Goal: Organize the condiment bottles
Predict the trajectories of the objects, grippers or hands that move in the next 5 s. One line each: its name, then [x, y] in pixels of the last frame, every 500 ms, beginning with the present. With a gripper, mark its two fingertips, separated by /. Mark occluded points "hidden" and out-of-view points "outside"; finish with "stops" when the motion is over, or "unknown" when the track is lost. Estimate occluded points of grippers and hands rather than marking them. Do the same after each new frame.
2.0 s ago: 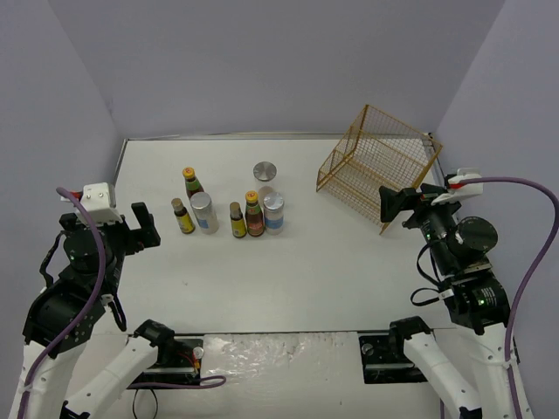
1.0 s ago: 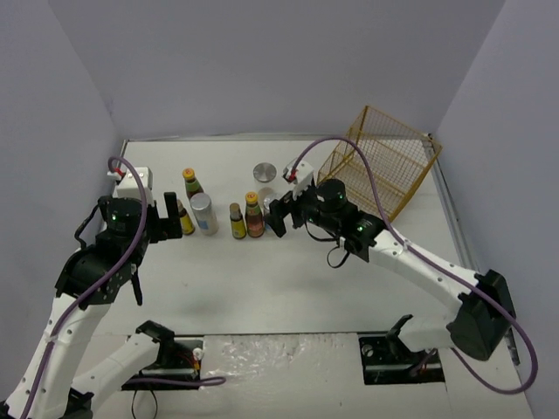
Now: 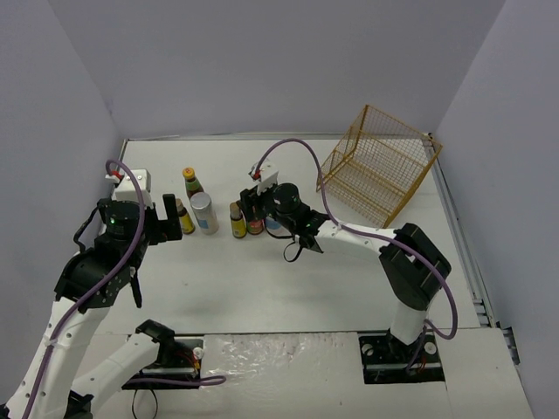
yellow-capped red sauce bottle: [254, 212] [255, 215] [259, 223] [291, 171] [373, 123] [385, 114] [377, 128] [368, 143] stops
robot's left gripper: [138, 218]/[177, 216] [138, 219]/[176, 216] [138, 218]/[177, 216] [141, 217]/[179, 215] [142, 218]/[179, 215] [147, 222]/[183, 218] [149, 222]/[185, 219] [153, 224]/[188, 219] [156, 221]/[191, 216] [163, 188]/[196, 180] [172, 181]/[200, 174]
robot's right gripper: [237, 202]/[250, 193] [243, 198]/[250, 194] [248, 208]/[255, 203] [291, 139]/[300, 134] [377, 87]/[387, 87] [388, 84]/[397, 85] [375, 100]/[383, 101] [366, 124]/[374, 124] [359, 118]/[382, 118] [366, 102]/[399, 100] [351, 155]/[380, 151]

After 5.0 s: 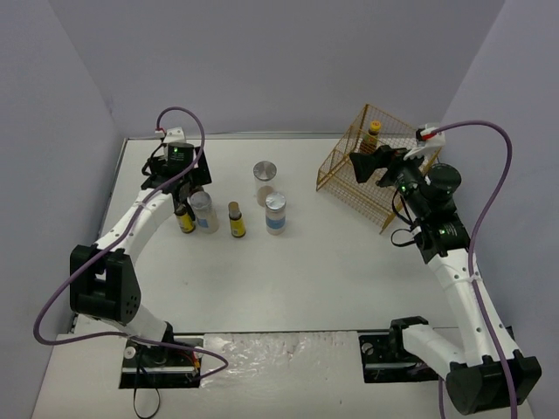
yellow-capped green-label sauce bottle: [194, 189] [194, 189] [194, 189] [191, 163] [218, 172] [254, 217] [283, 245] [290, 243] stops
robot's left gripper: [172, 181]/[200, 174] [183, 178]/[199, 174] [188, 175]/[195, 174] [184, 149]/[193, 148] [213, 146]/[222, 147] [242, 180]/[250, 183] [285, 225]/[292, 230] [292, 226]/[300, 230] [277, 208]/[307, 222] [195, 179]/[230, 179] [163, 212]/[198, 207]
robot's right gripper: [351, 155]/[380, 151] [355, 170]/[384, 166] [355, 179]/[383, 175] [355, 180]/[383, 176] [354, 182]/[382, 178] [354, 182]/[382, 178] [352, 182]/[380, 178] [349, 193]/[377, 189] [339, 202]/[366, 193] [299, 226]/[323, 210] [277, 236]/[299, 220]

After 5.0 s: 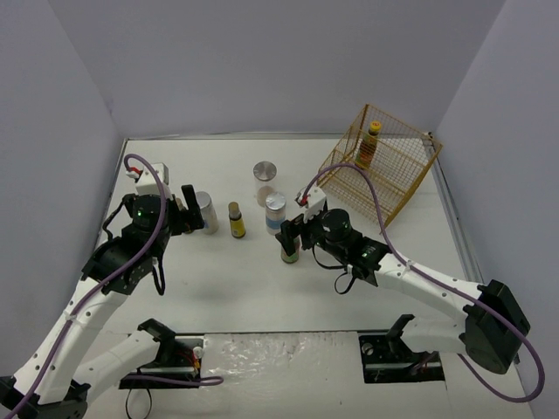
yellow-capped green-label sauce bottle: [290, 243] [290, 243] [308, 239] [369, 143] [402, 129] [409, 128] [396, 148] [390, 158] stops
robot's left gripper: [163, 212]/[198, 207] [165, 212]/[200, 207] [166, 211]/[201, 207] [169, 211]/[204, 208] [170, 214]/[205, 210] [174, 216]/[208, 213] [176, 219]/[210, 216] [178, 220]/[211, 217] [180, 219]/[213, 216] [174, 222]/[208, 219] [173, 224]/[207, 221]
robot's right gripper: [276, 236]/[299, 220] [280, 234]/[290, 227] [299, 220]/[308, 215] [382, 107]/[394, 107] [405, 105]/[416, 106] [413, 103]/[424, 105] [395, 135]/[404, 136] [389, 131]/[410, 134] [334, 130]/[363, 124] [257, 205]/[281, 189] [260, 213]/[282, 200]

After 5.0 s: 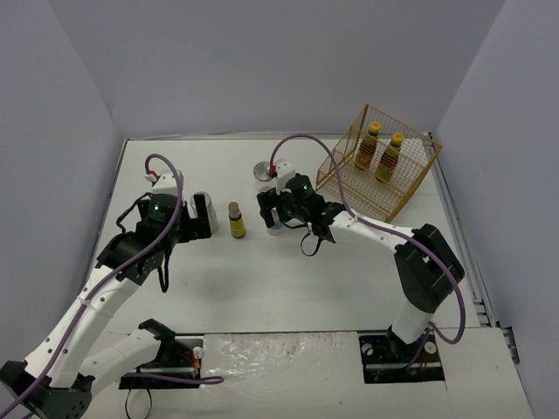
silver-lidded blue-label jar: [274, 214] [279, 208] [317, 173] [363, 135] [357, 148] [354, 156] [353, 161] hidden [353, 161] stops
robot's right gripper: [261, 214]/[282, 202] [272, 217]/[285, 209] [323, 148]/[340, 144] [358, 136]/[374, 136] [348, 148]/[363, 148] [341, 150]/[362, 150] [325, 146]/[351, 142] [270, 165]/[295, 151] [251, 190]/[272, 175] [250, 182]/[271, 169] [253, 185]/[267, 177]

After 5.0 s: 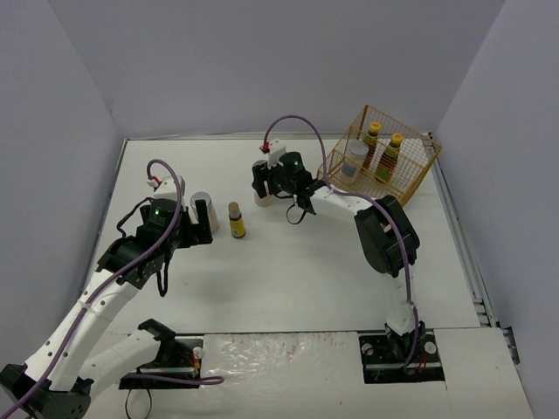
silver-lidded clear jar: [263, 183] [272, 189] [351, 137] [383, 152] [388, 151] [385, 157] [379, 167] [371, 168] [370, 167] [370, 171] [371, 173]
robot's left gripper: [176, 230]/[209, 226] [177, 229]/[210, 226] [180, 226]/[213, 224] [181, 225]/[214, 222] [181, 225]/[213, 222] [180, 224]/[213, 221] [180, 224]/[213, 221] [179, 226]/[212, 223] [180, 227]/[213, 224] [181, 226]/[214, 223] [174, 218]/[207, 211]
robot's right gripper: [253, 185]/[267, 177] [262, 191]/[277, 182] [336, 135]/[357, 133] [383, 149]/[403, 152] [380, 141]/[399, 144] [376, 152]/[395, 155] [370, 158]/[389, 159] [360, 159]/[377, 160] [359, 160]/[376, 160] [355, 160]/[379, 159] [362, 156]/[391, 156]

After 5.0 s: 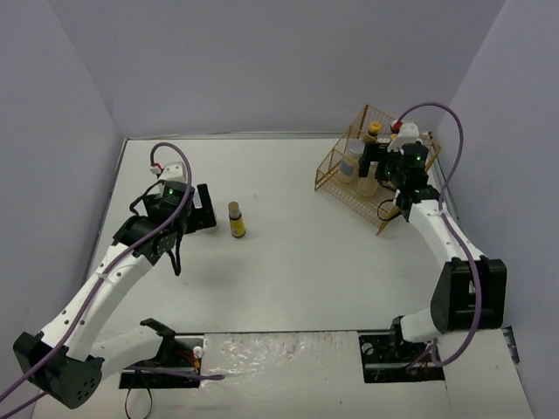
silver-lidded blue-label jar: [204, 213] [204, 213] [204, 213] [204, 213] [206, 212] [207, 207] [254, 172] [295, 223] [298, 227] stops
robot's left gripper: [176, 221]/[209, 214] [166, 210]/[196, 199] [181, 202]/[211, 192] [191, 205]/[221, 200] [199, 206]/[216, 203] [197, 200]/[214, 199] [242, 162]/[259, 166] [292, 215]/[306, 222] [286, 211]/[313, 223] [225, 193]/[259, 196] [177, 242]/[210, 242]
robot's right gripper: [360, 161]/[388, 160] [369, 159]/[401, 159] [361, 180]/[391, 179] [358, 185]/[387, 183] [356, 187]/[384, 186] [356, 188]/[384, 187] [359, 190]/[387, 187] [358, 194]/[387, 190] [343, 209]/[372, 200] [315, 213]/[340, 200] [287, 226]/[310, 210]

